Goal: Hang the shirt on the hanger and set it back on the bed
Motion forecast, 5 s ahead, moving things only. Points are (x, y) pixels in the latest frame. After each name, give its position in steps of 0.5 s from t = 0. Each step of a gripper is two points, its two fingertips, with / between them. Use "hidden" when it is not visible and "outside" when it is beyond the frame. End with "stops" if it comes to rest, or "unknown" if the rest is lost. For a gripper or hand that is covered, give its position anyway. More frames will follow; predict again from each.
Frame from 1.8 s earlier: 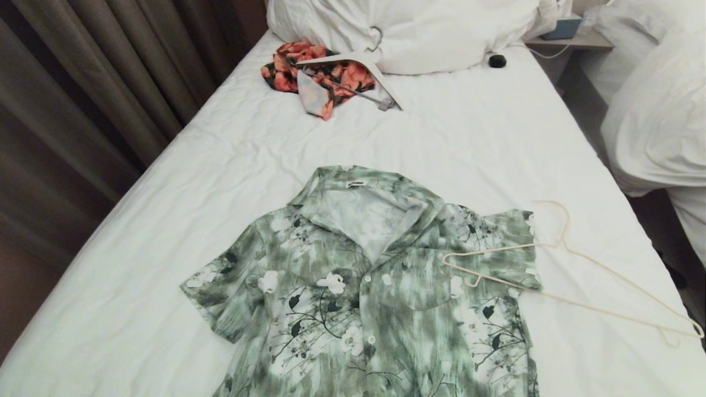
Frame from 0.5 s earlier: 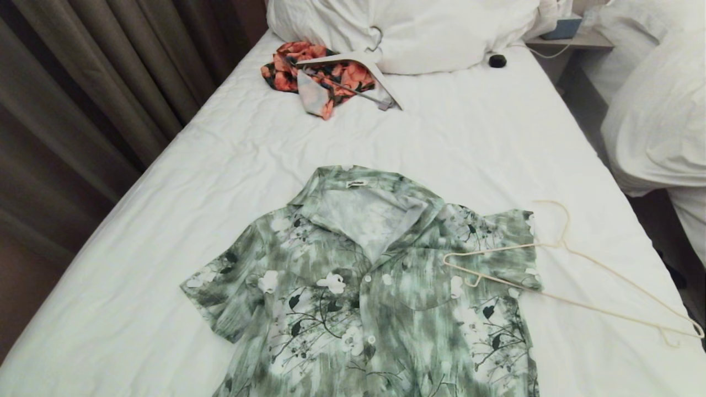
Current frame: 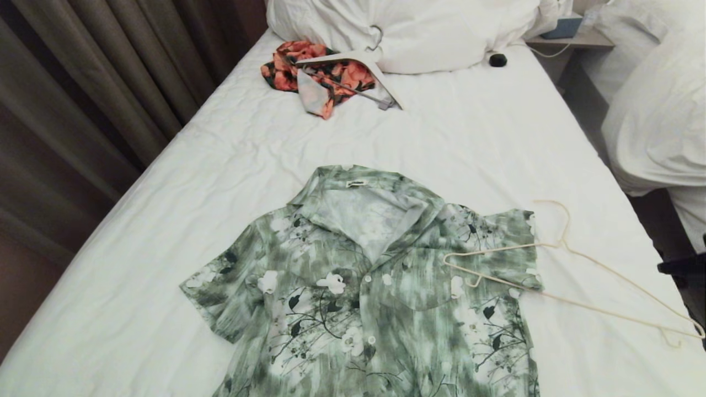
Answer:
thin beige wire hanger: (571, 276) (571, 276) (571, 276) (571, 276) (571, 276) (571, 276) (571, 277) (558, 280) (563, 273) (573, 265) (585, 256)
robot's right gripper: (664, 270)/(665, 270) (637, 260)/(638, 260) (643, 274)/(644, 274) (641, 276)/(641, 277) (624, 264)/(625, 265) (594, 253)/(589, 259) (577, 273)/(574, 278) (560, 280)/(556, 283) (565, 277)/(565, 277) (591, 266)/(591, 266) (622, 262)/(621, 261)

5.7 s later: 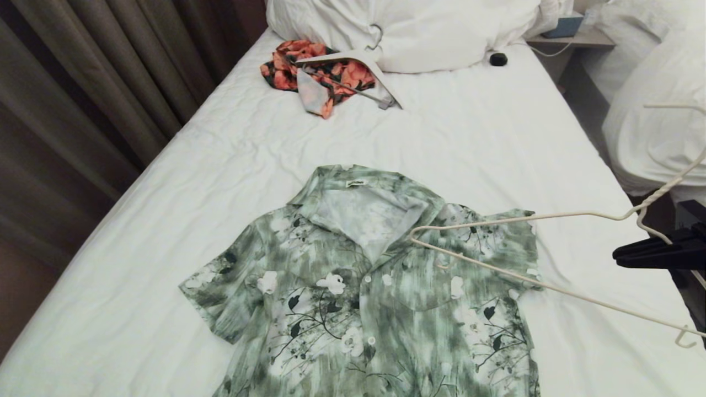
thin beige wire hanger: (601, 245) (607, 234) (614, 222) (615, 218) (599, 222) (596, 208) (595, 203) (593, 202) (592, 202) stops
robot's left gripper: outside outside outside outside (153, 298)/(154, 298) (323, 249)/(324, 249) (333, 228)/(349, 225) (305, 223)/(336, 215) (301, 223)/(340, 214) (297, 224)/(337, 214) (308, 217)/(348, 207)
robot's right gripper: (617, 264)/(616, 261) (626, 252)/(623, 249) (628, 234)/(625, 232) (629, 232)/(626, 229) (614, 234)/(611, 232) (611, 220)/(609, 218) (609, 215)/(607, 213) (608, 212)/(606, 210) stops

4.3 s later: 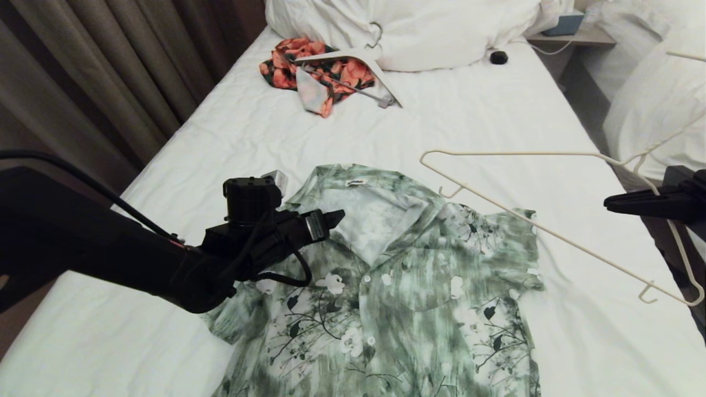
green floral shirt: (373, 289) (373, 289) (373, 289) (373, 289) (373, 289) (374, 286) (378, 287) (387, 289) (403, 291) (419, 292) (434, 293)
thin beige wire hanger: (592, 201) (589, 201) (584, 202) (578, 204) (571, 206) (540, 211) (496, 218) (474, 229) (479, 227) (484, 225) (485, 228)
robot's left gripper: (303, 224)/(343, 215) (302, 218)/(342, 207) (313, 218)/(352, 209) (322, 216)/(345, 211) (328, 208)/(329, 207) (334, 184)/(335, 184) (347, 178)/(349, 178) (354, 178)/(355, 178) (429, 188)/(432, 188) (521, 210)/(524, 211) (622, 280)/(626, 281)
robot's right gripper: (607, 209)/(605, 208) (604, 210)/(602, 208) (602, 211)/(601, 209) (596, 210)/(594, 209) (589, 216)/(587, 214) (558, 221)/(557, 219) (503, 227)/(502, 226) (483, 239)/(482, 237) (477, 233)/(475, 232) (478, 230)/(477, 228) (484, 240)/(483, 238)

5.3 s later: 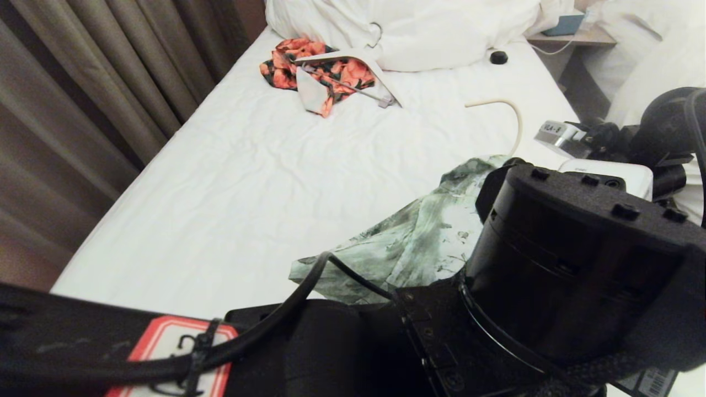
green floral shirt: (443, 293) (437, 291) (426, 287) (420, 281) (413, 282) (405, 287) (392, 287) (386, 286) stops
thin beige wire hanger: (485, 233) (487, 230) (494, 224) (501, 207) (497, 205) (486, 208) (472, 208) (469, 205) stops
robot's left gripper: (608, 285)/(612, 287) (563, 251)/(591, 261) (528, 260)/(611, 298) (483, 323)/(576, 394) (415, 348)/(440, 371) (238, 304)/(239, 306) (220, 247)/(221, 248) (271, 221)/(275, 226) (308, 210)/(355, 271) (347, 195)/(418, 268) (338, 184)/(405, 263)
robot's right gripper: (485, 242)/(484, 240) (487, 242)/(485, 240) (490, 238)/(489, 235) (502, 223)/(501, 220) (503, 220)/(501, 218) (485, 239)/(483, 236) (476, 243)/(473, 239) stops

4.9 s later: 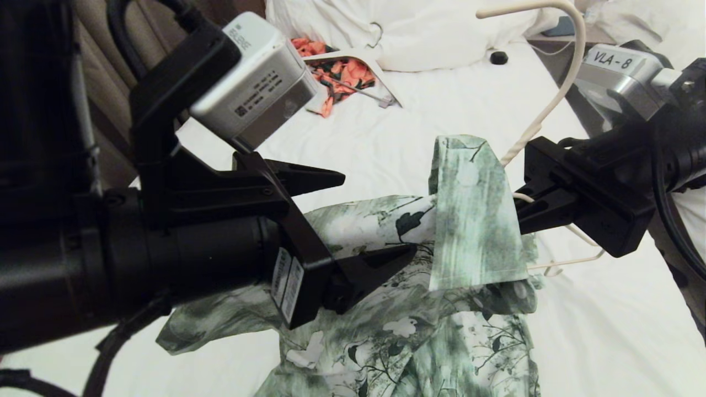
green floral shirt: (386, 285) (387, 286) (388, 287) (389, 287) (393, 285) (393, 286) (393, 291) (393, 291) (390, 288) (383, 281) (378, 265)
thin beige wire hanger: (472, 202) (471, 203) (470, 204) (470, 203) (473, 202) (470, 203) (465, 207) (460, 207) (447, 197) (433, 176) (424, 138)
robot's left gripper: (341, 181)/(410, 257) (335, 213)/(388, 313) (333, 210)/(382, 318) (361, 206)/(416, 303) (375, 195)/(433, 284) (384, 215)/(413, 259) (393, 238)/(396, 244) (391, 242)/(394, 247) (383, 232)/(386, 237) (374, 222)/(378, 227) (367, 189)/(371, 194)
robot's right gripper: (479, 238)/(476, 234) (478, 239)/(476, 235) (479, 238)/(477, 235) (480, 237)/(477, 233) (480, 237)/(477, 233) (479, 237)/(476, 233) (480, 235)/(477, 231) (486, 241)/(473, 222) (506, 255)/(469, 201) (586, 239)/(532, 178) (591, 211)/(571, 189)

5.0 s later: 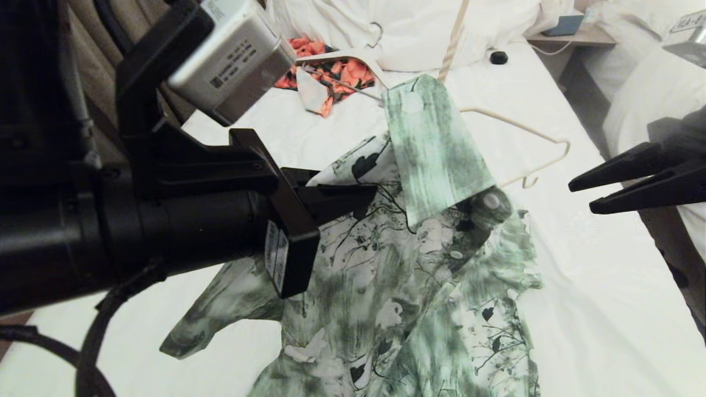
green floral shirt: (378, 265) (367, 244) (347, 213) (337, 200) (334, 198) (331, 194) (326, 189) (322, 185) (324, 203) (330, 216) (327, 223)
thin beige wire hanger: (424, 138) (413, 100) (395, 36) (386, 9) (383, 6) (381, 2) (377, 0) (370, 4) (342, 24) (330, 49) (317, 65)
robot's left gripper: (367, 189)/(371, 194) (355, 163)/(359, 167) (334, 98)/(339, 101) (322, 69)/(327, 72) (320, 63)/(325, 66) (318, 58)/(323, 61) (311, 45)/(316, 48) (305, 32)/(310, 35) (284, 72)/(289, 75) (286, 111)/(290, 113) (270, 120)/(275, 123)
robot's right gripper: (591, 211)/(571, 189) (568, 188)/(568, 188) (539, 192)/(539, 193) (480, 185)/(480, 186) (446, 194)/(467, 210) (419, 192)/(450, 216) (417, 198)/(434, 211) (428, 201)/(428, 202) (457, 171)/(458, 172) (481, 140)/(482, 140) (489, 124)/(490, 125)

